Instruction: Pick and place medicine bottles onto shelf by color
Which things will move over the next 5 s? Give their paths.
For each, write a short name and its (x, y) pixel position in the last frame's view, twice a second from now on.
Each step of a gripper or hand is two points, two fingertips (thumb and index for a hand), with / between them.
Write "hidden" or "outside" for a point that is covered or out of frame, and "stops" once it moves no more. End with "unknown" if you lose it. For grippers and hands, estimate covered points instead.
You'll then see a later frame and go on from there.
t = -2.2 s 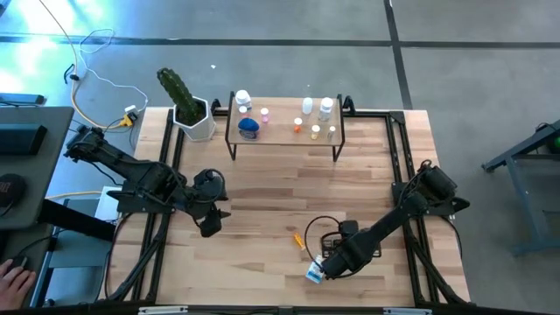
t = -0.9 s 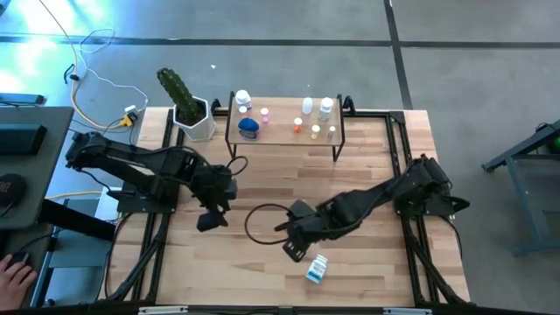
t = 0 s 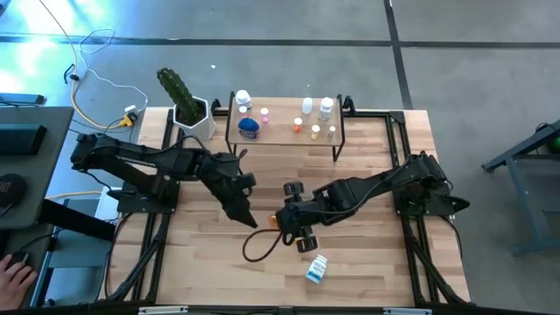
large amber pill bottle with white cap: (278, 222) (280, 221) (278, 215) (278, 213) (279, 211) (281, 204) (282, 197) (288, 185) (293, 166) (294, 143) (292, 127)
robot's left gripper: (253, 221)/(257, 226) (268, 220)/(273, 223) (269, 218)/(275, 220) (270, 218)/(274, 220) (270, 218)/(274, 220) (273, 213)/(276, 216) (277, 199)/(278, 204) (288, 188)/(287, 196) (294, 165)/(294, 175) (293, 141)/(296, 151) (291, 124)/(295, 133)
robot's right gripper: (285, 226)/(282, 214) (285, 223)/(280, 213) (278, 217)/(274, 207) (279, 217)/(274, 206) (278, 217)/(274, 206) (279, 214)/(277, 196) (280, 196)/(287, 178) (282, 162)/(295, 149) (290, 137)/(303, 127) (293, 120)/(301, 109) (296, 108)/(300, 99)

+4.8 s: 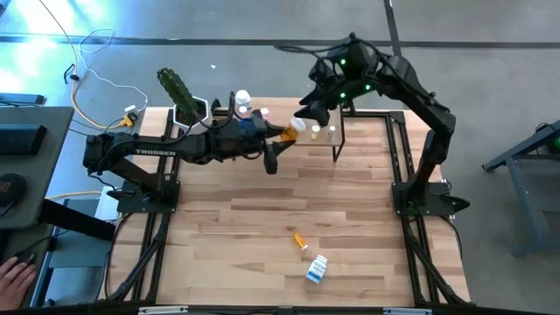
large amber pill bottle with white cap: (293, 130) (291, 122) (290, 120) (290, 122) (291, 123) (292, 107) (294, 88) (292, 77) (287, 94) (287, 106) (287, 110)
black computer mouse: (21, 262) (17, 269) stops
human hand: (1, 265)/(16, 258) (1, 271)/(12, 266) (1, 275)/(14, 270) (1, 276)/(11, 272) (1, 277)/(11, 272) (1, 277)/(11, 273) (1, 278)/(11, 274) (1, 278)/(10, 275) (1, 280)/(9, 276) (0, 281)/(7, 278) (1, 285)/(13, 280)
robot's left gripper: (292, 131)/(296, 140) (290, 119)/(295, 128) (290, 119)/(295, 128) (291, 122)/(296, 132) (291, 122)/(295, 132) (290, 123)/(296, 136) (279, 110)/(289, 123) (256, 108)/(267, 120) (244, 118)/(254, 130) stops
robot's right gripper: (295, 115)/(300, 105) (293, 109)/(297, 100) (289, 114)/(293, 106) (287, 124)/(293, 116) (288, 122)/(293, 117) (288, 121)/(293, 115) (295, 99)/(301, 92) (288, 80)/(294, 72) (281, 98)/(287, 91) (283, 111)/(288, 103) (284, 115)/(289, 107)

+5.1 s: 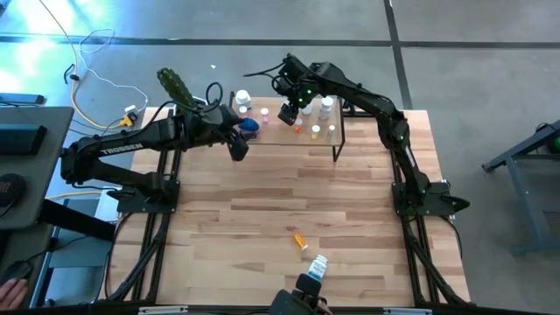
human hand: (1, 286)/(15, 280) (1, 278)/(10, 272) (0, 276)/(6, 270) (0, 276)/(5, 270) (0, 276)/(6, 270) (0, 276)/(8, 270) (1, 272)/(13, 265) stops
robot's left gripper: (244, 121)/(253, 134) (244, 121)/(253, 135) (244, 121)/(253, 135) (243, 127)/(251, 141) (246, 136)/(253, 151) (246, 138)/(254, 152) (247, 152)/(255, 164) (239, 185)/(246, 199) (234, 198)/(241, 213) (236, 209)/(243, 224) (235, 213)/(242, 227)
robot's right gripper: (284, 115)/(289, 107) (283, 115)/(290, 105) (281, 108)/(290, 98) (285, 103)/(293, 91) (295, 130)/(301, 117) (310, 150)/(315, 137) (328, 181)/(332, 169) (331, 224)/(331, 207) (330, 245)/(331, 228) (331, 262)/(332, 245) (305, 285)/(314, 276)

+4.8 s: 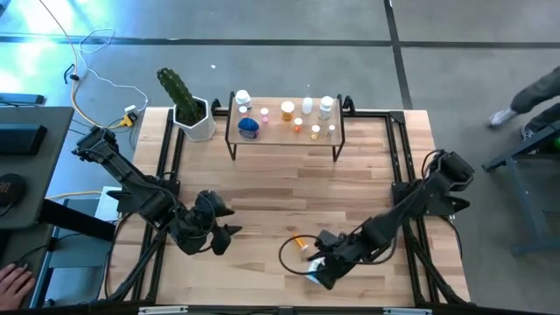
robot's left gripper: (235, 213)/(242, 227) (234, 213)/(242, 227) (235, 211)/(242, 226) (238, 213)/(246, 228) (237, 215)/(245, 231) (239, 208)/(246, 224) (233, 181)/(238, 198) (225, 173)/(229, 191) stops
robot's right gripper: (317, 273)/(324, 261) (302, 283)/(314, 280) (316, 273)/(330, 275) (314, 276)/(328, 278) (316, 273)/(329, 273) (309, 254)/(320, 254) (298, 256)/(308, 255) (303, 257)/(319, 258) (307, 265)/(326, 270) (303, 272)/(322, 276) (304, 274)/(322, 278)

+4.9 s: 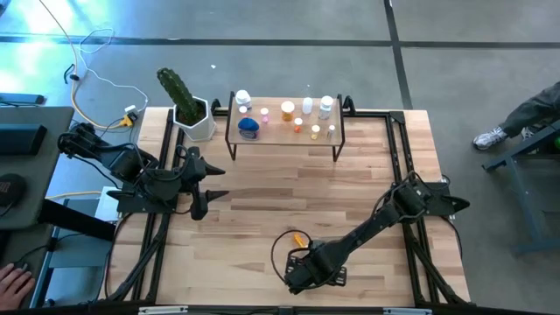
white bottle with blue label: hidden hidden hidden hidden hidden hidden (295, 252) (278, 235) (260, 222) (243, 213) (239, 206)
robot's left gripper: (226, 173)/(229, 192) (226, 173)/(229, 192) (226, 175)/(229, 193) (226, 175)/(229, 193) (226, 175)/(229, 193) (226, 178)/(228, 196) (221, 177)/(220, 195) (221, 183)/(217, 201) (219, 187)/(216, 203) (225, 188)/(221, 206) (231, 191)/(227, 209)
robot's right gripper: (303, 274)/(322, 278) (302, 271)/(320, 276) (300, 268)/(318, 274) (306, 259)/(324, 265) (311, 255)/(329, 261) (314, 257)/(326, 260) (302, 255)/(315, 256) (275, 240)/(288, 238) (259, 225)/(271, 218) (244, 224)/(250, 211) (242, 215)/(246, 201)

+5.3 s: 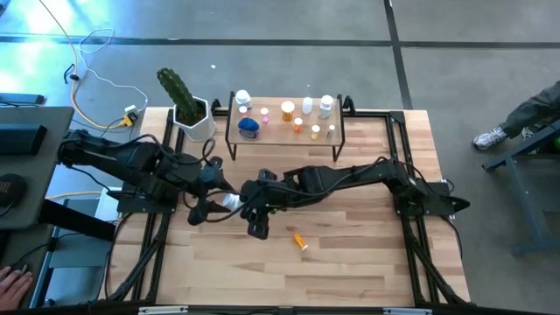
white bottle with blue label: (238, 203) (238, 199) (237, 198) (236, 197) (237, 193) (237, 190) (253, 197) (269, 202) (277, 202) stops
robot's left gripper: (235, 193)/(231, 211) (235, 194)/(233, 205) (234, 195)/(232, 206) (231, 191)/(229, 202) (227, 188)/(226, 198) (229, 183)/(229, 193) (246, 190)/(245, 202) (265, 198)/(261, 208) (275, 198)/(270, 206) (278, 197)/(272, 203) (280, 193)/(275, 200)
robot's right gripper: (243, 214)/(246, 201) (243, 211)/(246, 198) (243, 211)/(246, 198) (244, 213)/(249, 194) (254, 199)/(257, 178) (283, 176)/(284, 153) (297, 183)/(292, 161) (293, 199)/(284, 179) (287, 206)/(279, 188) (287, 207)/(281, 194) (285, 204)/(282, 195)

